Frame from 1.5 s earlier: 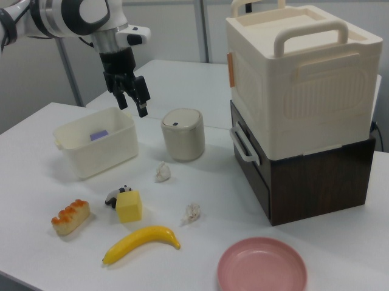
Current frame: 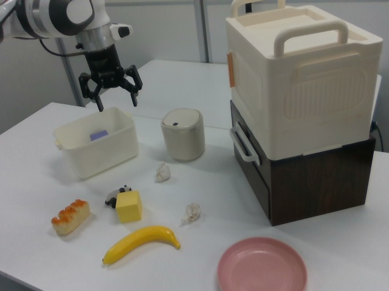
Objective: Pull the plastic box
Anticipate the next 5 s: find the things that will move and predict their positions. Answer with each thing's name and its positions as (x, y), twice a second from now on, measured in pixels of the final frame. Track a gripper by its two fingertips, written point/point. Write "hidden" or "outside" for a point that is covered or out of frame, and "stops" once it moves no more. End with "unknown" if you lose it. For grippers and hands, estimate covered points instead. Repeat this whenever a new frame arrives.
cream plastic box: (97, 142) (97, 142) (97, 142) (97, 142) (97, 143) (101, 146) (104, 149) (107, 153) (109, 155) stops
purple block: (101, 141) (101, 141) (101, 141) (101, 141) (101, 141) (106, 143) (109, 147) (111, 150) (113, 152) stops
gripper: (136, 106)/(105, 111) (122, 99)/(95, 112) (110, 108)/(85, 119) (110, 123)/(85, 134) (115, 131)/(90, 142) (123, 137)/(100, 149) (126, 138)/(102, 151) (129, 142)/(105, 156) (134, 144)/(109, 158) (135, 130)/(108, 142) (132, 111)/(102, 116)

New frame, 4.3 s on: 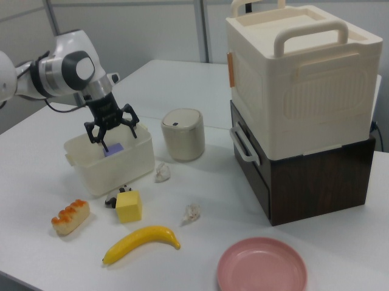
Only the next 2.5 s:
gripper: (135, 139)/(109, 152) (132, 120)/(103, 128) (138, 107)/(110, 107) (137, 109)/(114, 105) stops

